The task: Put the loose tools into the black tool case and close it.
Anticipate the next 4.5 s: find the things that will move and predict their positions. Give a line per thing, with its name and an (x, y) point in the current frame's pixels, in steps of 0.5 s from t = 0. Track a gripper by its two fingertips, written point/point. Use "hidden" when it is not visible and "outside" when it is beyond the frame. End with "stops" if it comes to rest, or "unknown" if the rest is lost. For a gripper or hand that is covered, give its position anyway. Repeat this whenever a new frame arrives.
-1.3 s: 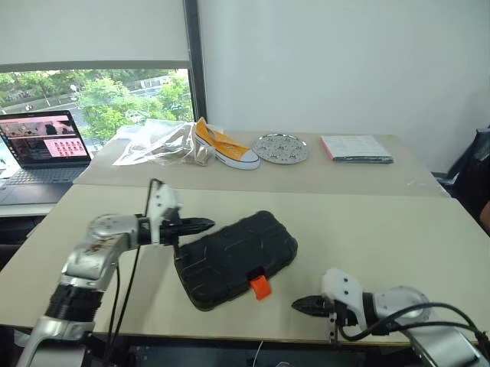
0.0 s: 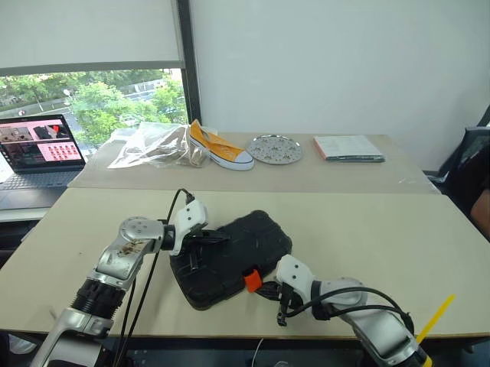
left gripper: (230, 239)/(230, 237) (229, 240)/(229, 238) (227, 241)/(227, 239) (227, 241)/(227, 239) (227, 241)/(227, 239) (229, 242)/(229, 240) (230, 242)/(230, 240) (229, 241)/(229, 239) (219, 241)/(218, 239) (190, 248)/(185, 240)
right gripper: (254, 291)/(255, 289) (263, 297)/(263, 294) (254, 289)/(255, 287) (249, 287)/(249, 285) (244, 279)/(245, 276) (249, 280)/(249, 278) (254, 290)/(254, 287) (250, 289)/(251, 287) (265, 281)/(266, 278) (289, 282)/(292, 271)

